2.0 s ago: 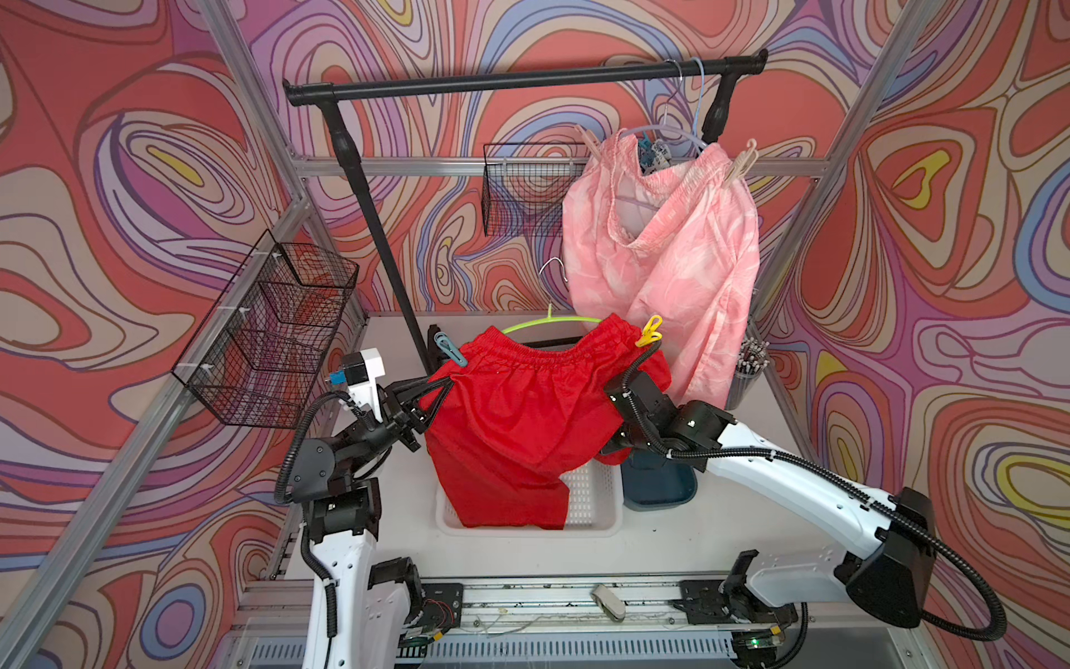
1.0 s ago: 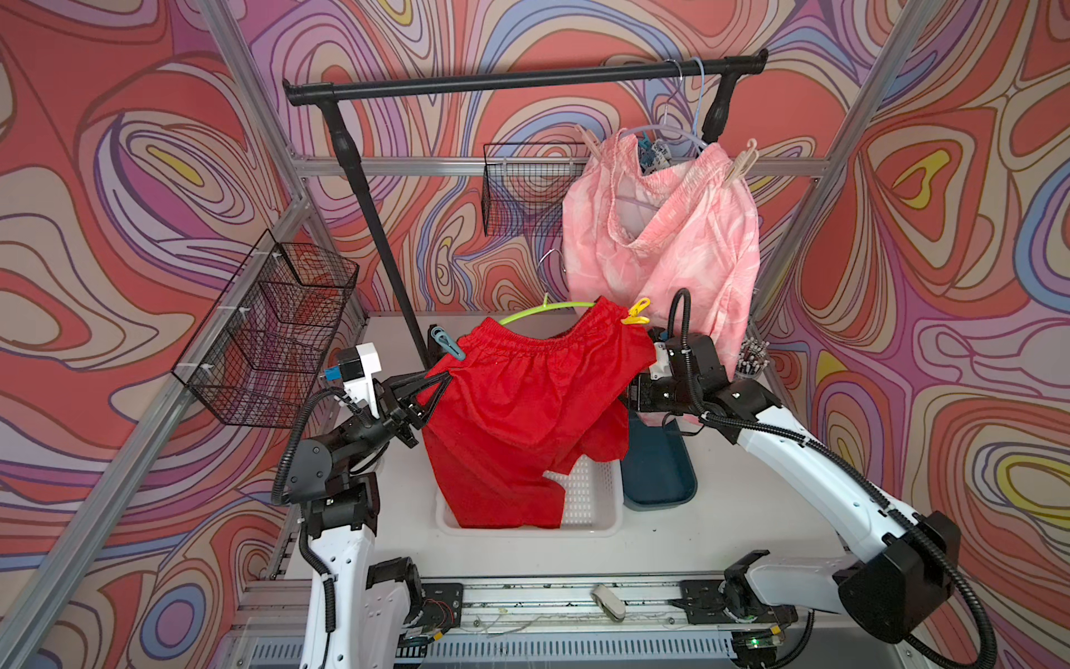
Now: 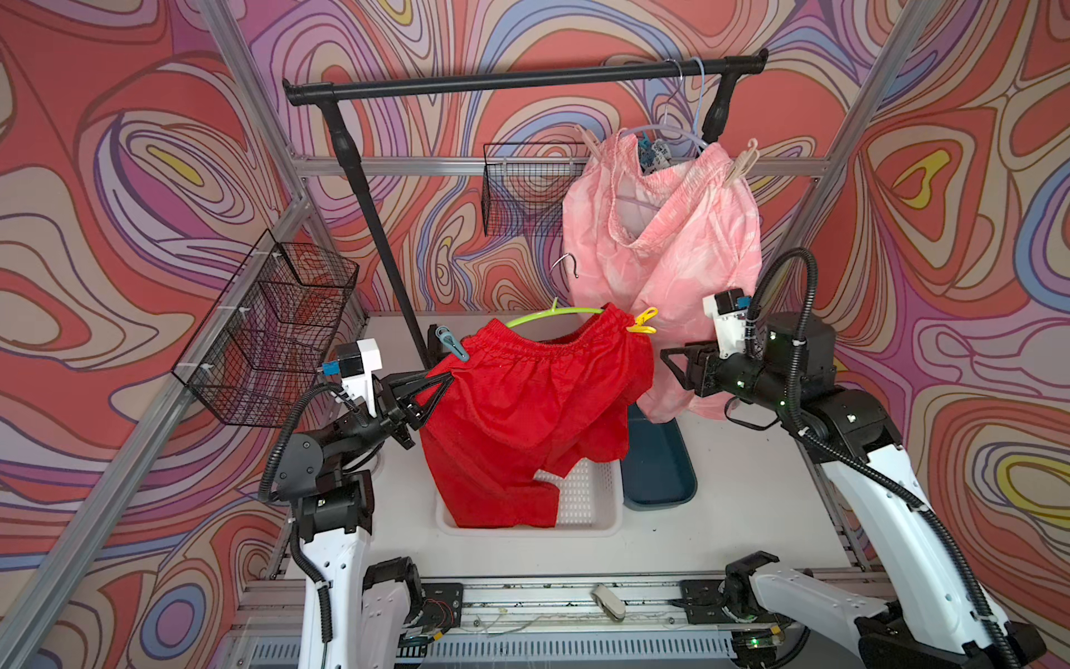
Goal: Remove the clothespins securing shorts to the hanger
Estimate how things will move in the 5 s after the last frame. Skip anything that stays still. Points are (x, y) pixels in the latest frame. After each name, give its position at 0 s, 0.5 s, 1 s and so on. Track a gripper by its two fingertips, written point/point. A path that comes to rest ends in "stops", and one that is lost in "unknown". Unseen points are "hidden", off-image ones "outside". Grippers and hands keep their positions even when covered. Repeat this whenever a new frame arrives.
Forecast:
yellow clothespin: (642, 321) (646, 328) (649, 334) (652, 340) (661, 345) (654, 346) (622, 337) (621, 336) (640, 343) stops
robot's right gripper: (661, 353)/(683, 348) (630, 341)/(649, 326) (632, 336)/(641, 325) (637, 334)/(642, 328) (646, 331)/(651, 326) (658, 343)/(662, 340) (678, 347)/(682, 344) (718, 347)/(721, 346) (706, 361)/(716, 352) (653, 330)/(663, 325) (639, 317)/(647, 307)

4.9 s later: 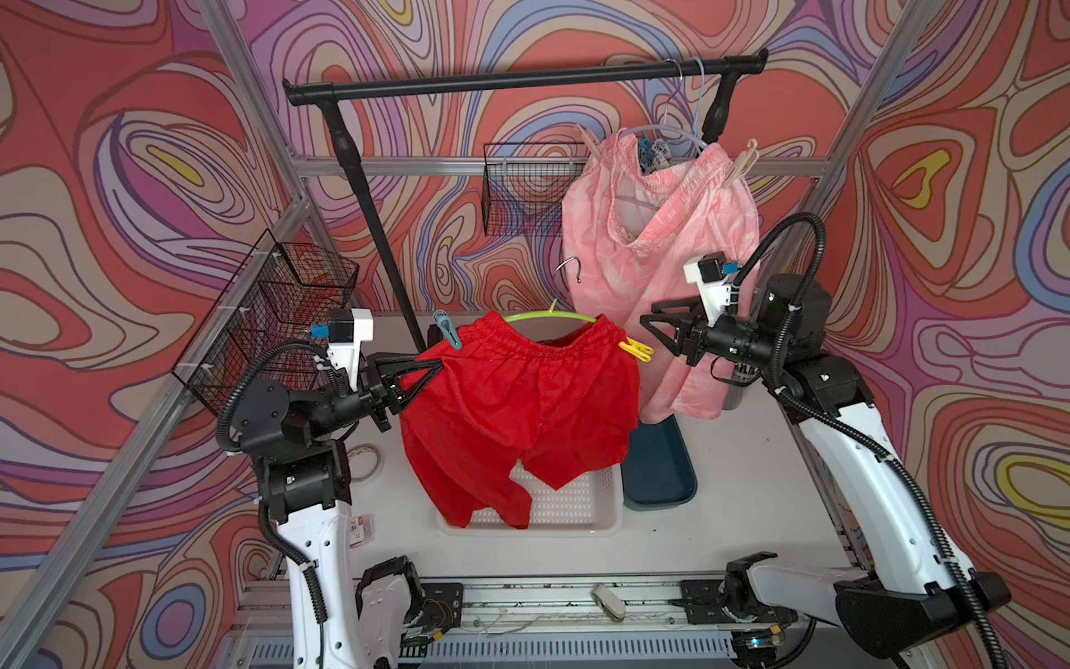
yellow clothespin: (637, 350) (632, 346) (629, 342) (627, 338) (619, 331) (632, 331) (663, 384) (663, 442) (645, 474) (637, 485) (637, 485)
robot's right gripper: (641, 319)/(650, 310) (635, 358)/(643, 343) (637, 356)/(645, 343) (631, 352)/(638, 342) (622, 348)/(622, 348) (637, 349)/(638, 348) (669, 397)/(670, 396) (666, 472)/(667, 472) (644, 462)/(661, 466) (649, 422)/(666, 424) (649, 339)/(666, 331)

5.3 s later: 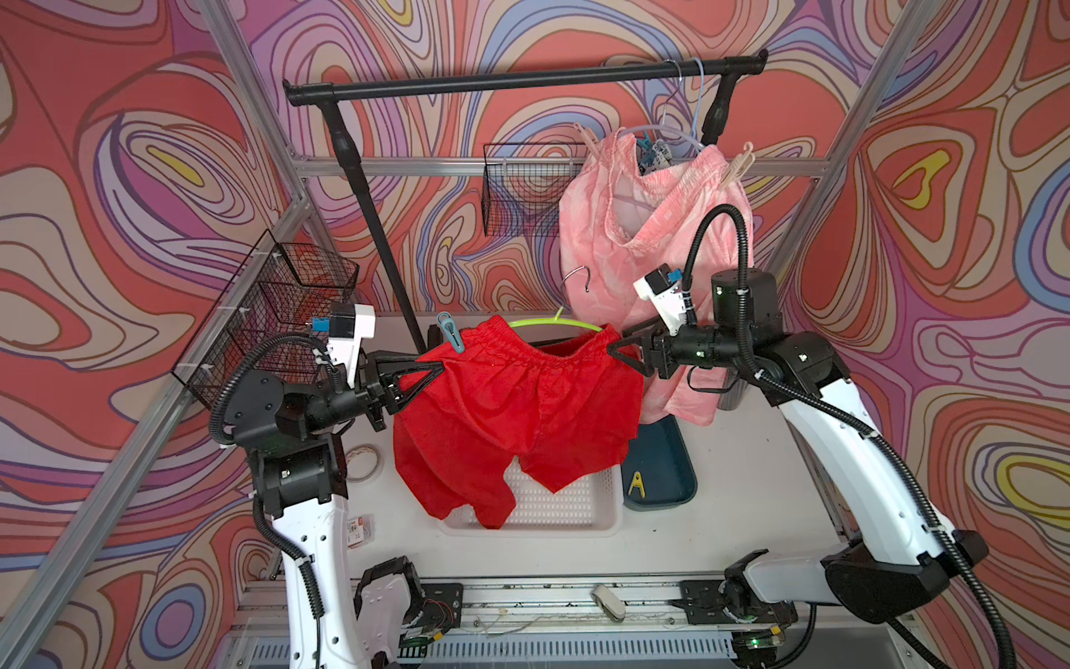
red shorts: (515, 411) (517, 408) (524, 410) (528, 410) (528, 411) (528, 411) (527, 415) (536, 423) (544, 431) (544, 432) (538, 425)
green hanger: (545, 340) (533, 326) (544, 331) (550, 333) (550, 334) (550, 336) (550, 341) (558, 353) (566, 364) (566, 365) (556, 354)
blue clothespin: (451, 333) (448, 311) (459, 314) (465, 314) (465, 316) (466, 319) (470, 314) (451, 305) (439, 298) (471, 312) hidden
robot's left gripper: (440, 361)/(441, 365) (439, 341)/(440, 343) (440, 317)/(447, 329) (440, 322)/(449, 330) (469, 315)/(474, 321) (477, 316)/(480, 318) (475, 306)/(479, 309) (468, 305)/(473, 307) (429, 282)/(436, 282) (480, 293)/(487, 295) (600, 411)/(606, 420)
robot's right gripper: (608, 348)/(622, 336) (595, 336)/(595, 336) (603, 346)/(603, 344) (617, 346)/(618, 345) (617, 347)/(618, 345) (616, 348)/(617, 347) (615, 357)/(616, 355) (619, 358)/(620, 357) (633, 382)/(633, 380) (629, 377)/(630, 375) (619, 361)/(620, 360)

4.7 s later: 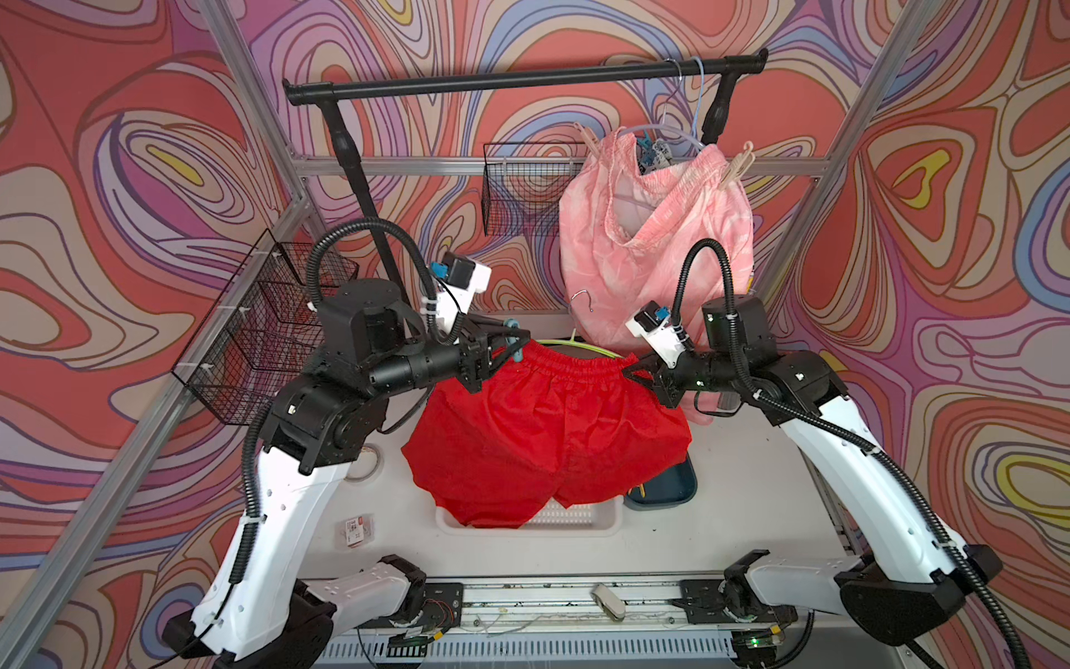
green hanger: (562, 360) (552, 350) (545, 340) (545, 340) (545, 340) (547, 340) (553, 336) (562, 340) (555, 346) stops
blue clothespin: (515, 340) hidden hidden hidden hidden hidden (659, 473) stops
robot's left gripper: (520, 330)/(528, 335) (645, 452)/(650, 462) (694, 492)/(699, 502) (679, 468)/(685, 475) (664, 456)/(681, 476) (659, 458)/(673, 484) (537, 396)/(564, 415) (463, 356)/(500, 361) (493, 340)/(529, 343) (500, 342)/(537, 340) (515, 341)/(516, 341)
robot's right gripper: (624, 371)/(626, 370) (615, 361)/(616, 359) (608, 348)/(609, 347) (605, 348)/(606, 347) (608, 348)/(609, 347) (611, 349)/(612, 348) (619, 347)/(620, 345) (628, 350)/(629, 348) (621, 354)/(623, 352) stops

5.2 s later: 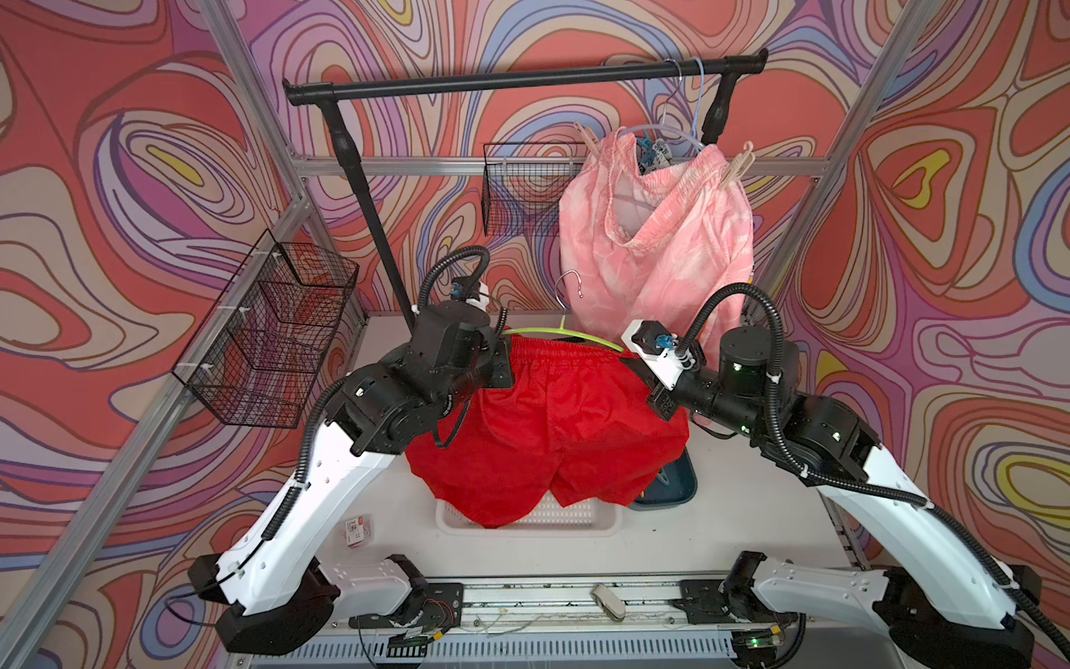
green hanger: (553, 350) (555, 352) (557, 355) (552, 347) (547, 335) (551, 340) (547, 341) (540, 333) (540, 340) (523, 341) (522, 308)
robot's left gripper: (501, 344)/(503, 344) (457, 360)/(459, 359) (432, 366)/(434, 366) (444, 380)/(446, 380) (426, 378)/(428, 378) (427, 372)/(428, 372) (426, 380)/(428, 379) (415, 377)/(416, 376) (414, 380)/(416, 379) (406, 394)/(408, 394) (409, 382)/(410, 381)
robot's right gripper: (622, 356)/(623, 354) (620, 360)/(621, 358) (639, 363)/(641, 361) (635, 342)/(637, 340) (626, 333)/(628, 331) (644, 344)/(646, 342) (640, 338)/(642, 336) (627, 328)/(628, 326) (632, 334)/(634, 332) (604, 331)/(606, 329) (610, 309)/(611, 307)

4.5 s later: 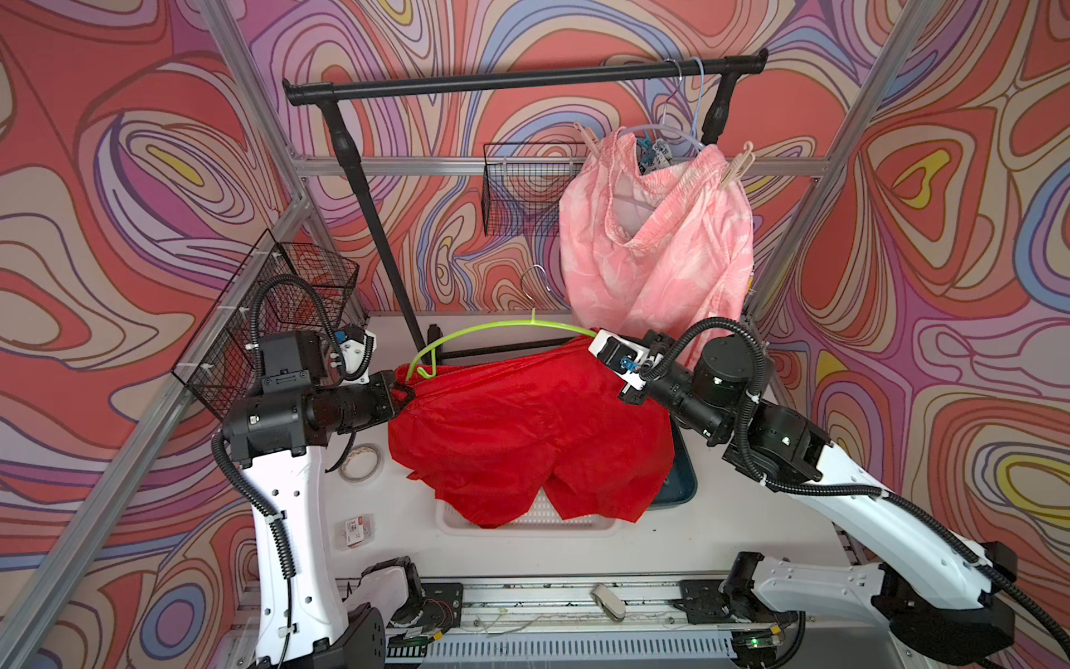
red shorts: (538, 430) (545, 424) (552, 417) (560, 414) (568, 413) (575, 412) (588, 416) (580, 424) (558, 433) (557, 443) (557, 449)
green hanger: (523, 341) (522, 308) (520, 276) (528, 255) (542, 243) (556, 230) (551, 239) (520, 266) (476, 301) (470, 329) (473, 353)
robot's left gripper: (406, 394)/(408, 394) (409, 382)/(410, 381) (425, 388)/(427, 388) (521, 398)/(523, 399) (600, 372)/(602, 373) (631, 388)/(633, 389) (648, 387)/(650, 388) (505, 392)/(507, 392) (460, 407)/(491, 414) (382, 360)/(419, 371) (430, 335)/(462, 358)
robot's right gripper: (604, 331)/(606, 329) (610, 309)/(611, 307) (610, 290)/(612, 288) (627, 276)/(629, 275) (642, 270)/(644, 269) (644, 272)/(647, 271) (649, 274)/(651, 273) (591, 298)/(593, 297) (563, 313)/(565, 312) (549, 328)/(550, 326) (543, 345)/(544, 343)

